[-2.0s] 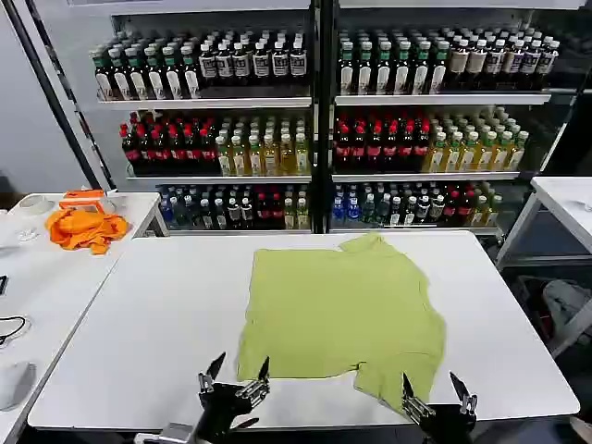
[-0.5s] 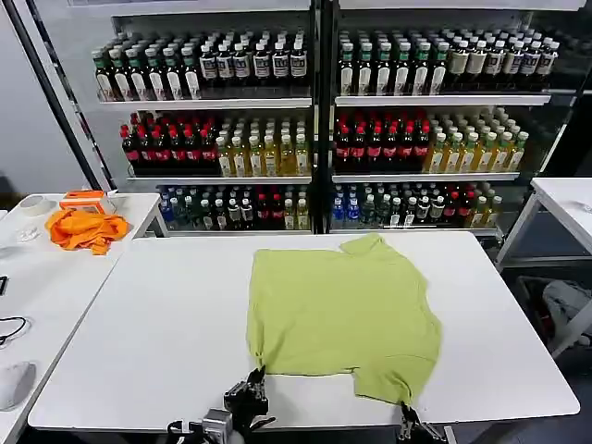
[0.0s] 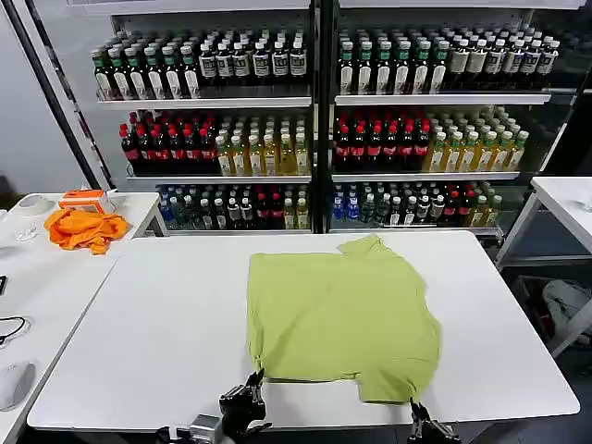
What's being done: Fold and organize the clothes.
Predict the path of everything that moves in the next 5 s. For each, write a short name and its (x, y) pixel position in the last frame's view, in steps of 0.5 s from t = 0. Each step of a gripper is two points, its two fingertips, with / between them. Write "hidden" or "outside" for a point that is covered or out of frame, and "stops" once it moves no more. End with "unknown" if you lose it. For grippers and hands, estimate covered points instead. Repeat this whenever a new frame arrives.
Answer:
light green T-shirt: (341, 317) (334, 321) (333, 324) (333, 325) (333, 326) (333, 326) (333, 324) (333, 321) (330, 307) stops
robot's left gripper: (260, 372)/(261, 372) (244, 358)/(245, 359) (243, 354)/(243, 354) (245, 359)/(246, 359) (248, 361)/(249, 361) (250, 361)/(251, 361) (250, 361)/(251, 361) (248, 357)/(249, 357) (250, 348)/(251, 348) (250, 333)/(253, 334) (234, 318)/(264, 327)
robot's right gripper: (416, 392)/(416, 392) (429, 362)/(429, 362) (399, 354)/(438, 351) (387, 395)/(424, 394) (374, 385)/(409, 387) (381, 378)/(390, 379) (392, 369)/(392, 369) (409, 341)/(409, 341) (407, 311)/(407, 311) (396, 305)/(396, 305) (382, 312)/(414, 306)

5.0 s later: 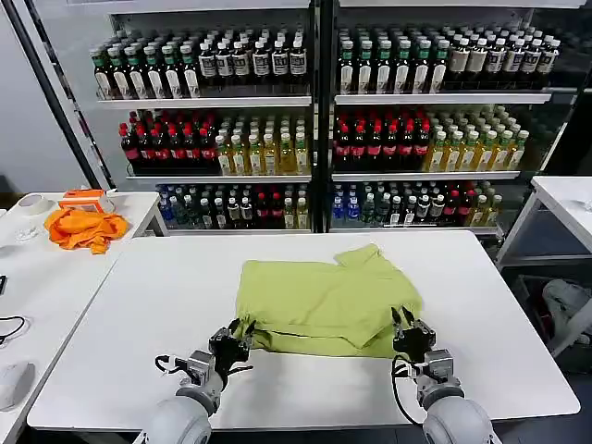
light green T-shirt: (330, 305) (330, 305) (330, 305) (330, 307) (330, 313) (335, 333) (336, 349) stops
robot's left gripper: (234, 318)/(264, 327) (233, 334)/(263, 341) (247, 341)/(250, 342) (247, 344)/(249, 345) (248, 354)/(250, 354) (252, 383)/(253, 383) (230, 391)/(264, 404) (205, 366)/(241, 378) (208, 325)/(240, 334) (225, 298)/(254, 305) (246, 300)/(247, 300)
robot's right gripper: (382, 312)/(414, 306) (403, 330)/(436, 327) (416, 343)/(416, 343) (413, 343)/(413, 343) (421, 348)/(421, 348) (439, 368)/(439, 368) (418, 382)/(454, 378) (409, 341)/(446, 337) (382, 294)/(413, 291) (361, 273)/(388, 271) (364, 276)/(364, 276)

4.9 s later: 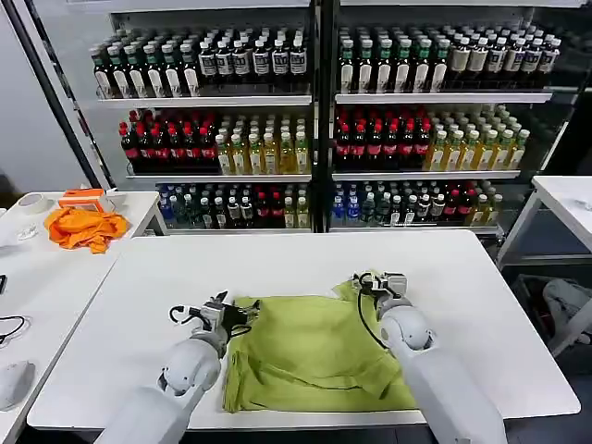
light green T-shirt: (334, 350) (328, 347) (324, 347) (324, 347) (323, 353) (322, 365) (321, 365) (321, 365) (321, 365) (318, 363) (300, 361)
robot's left gripper: (246, 299)/(246, 299) (244, 304)/(245, 305) (241, 303)/(242, 303) (243, 296)/(244, 297) (243, 312)/(244, 312) (242, 339)/(243, 339) (220, 338)/(251, 350) (219, 345)/(252, 348) (239, 361)/(240, 361) (240, 358)/(241, 358) (215, 348)/(216, 348)
robot's right gripper: (364, 275)/(368, 274) (361, 281)/(361, 281) (357, 275)/(357, 275) (365, 266)/(365, 266) (384, 288)/(384, 288) (379, 317)/(409, 314) (382, 327)/(415, 325) (386, 337)/(421, 335) (390, 340)/(424, 337) stops

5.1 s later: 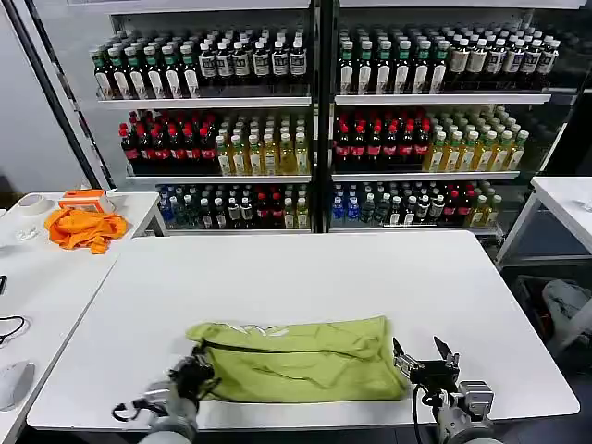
light green T-shirt: (296, 361) (242, 349) (259, 348) (276, 351) (278, 353) (278, 353) (278, 353) (280, 353) (285, 353) (279, 349) (206, 327)
robot's left gripper: (203, 343)/(204, 343) (153, 309)/(153, 309) (214, 304)/(215, 303) (273, 317)/(284, 312) (293, 330)/(318, 323) (244, 331)/(271, 323) (218, 345)/(247, 338) (242, 344)/(248, 342) (253, 343)/(253, 342) (251, 330)/(252, 330) (191, 302)/(191, 302)
robot's right gripper: (393, 336)/(427, 335) (390, 336)/(424, 334) (391, 335)/(425, 332) (394, 335)/(429, 333) (396, 333)/(431, 330) (394, 331)/(428, 329) (399, 331)/(434, 329) (403, 330)/(437, 328) (405, 330)/(440, 328) (404, 332)/(439, 330) (399, 326)/(434, 324)

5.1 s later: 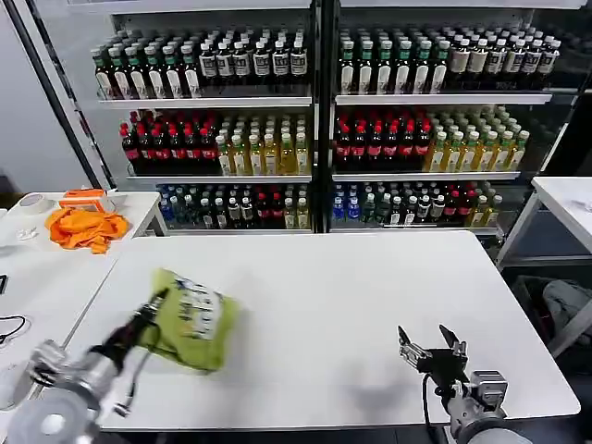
light green T-shirt: (189, 321) (209, 326) (230, 331) (253, 333) (278, 333) (303, 333) (308, 333) (308, 333) (308, 333) (308, 333) (316, 331)
robot's left gripper: (169, 294)/(170, 294) (167, 300)/(168, 300) (237, 311)/(237, 311) (295, 308)/(324, 307) (329, 296)/(357, 295) (269, 287)/(299, 286) (191, 297)/(226, 297) (165, 304)/(203, 304) (161, 309)/(199, 309) (160, 308)/(198, 306) (168, 310)/(205, 307)
robot's right gripper: (398, 325)/(433, 323) (395, 326)/(430, 325) (401, 326)/(436, 325) (408, 318)/(444, 316) (408, 311)/(443, 310) (400, 307)/(435, 304) (398, 305)/(435, 302) (367, 315)/(399, 314) (349, 322)/(356, 322) (343, 324)/(343, 324) (352, 322)/(352, 322)

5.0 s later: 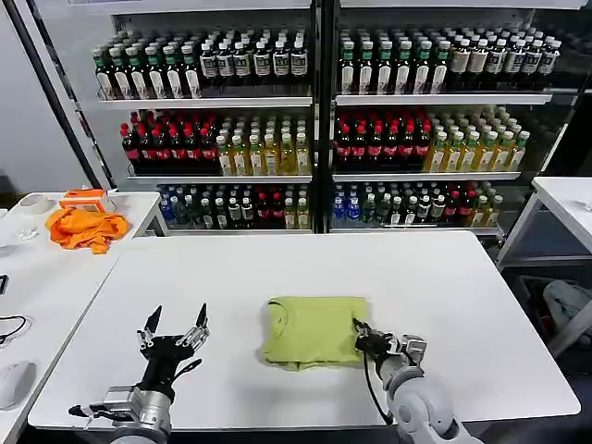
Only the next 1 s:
light green T-shirt: (316, 331) (328, 329) (329, 329)
robot's right gripper: (352, 322)/(352, 322) (359, 305)/(388, 304) (391, 288)/(425, 284)

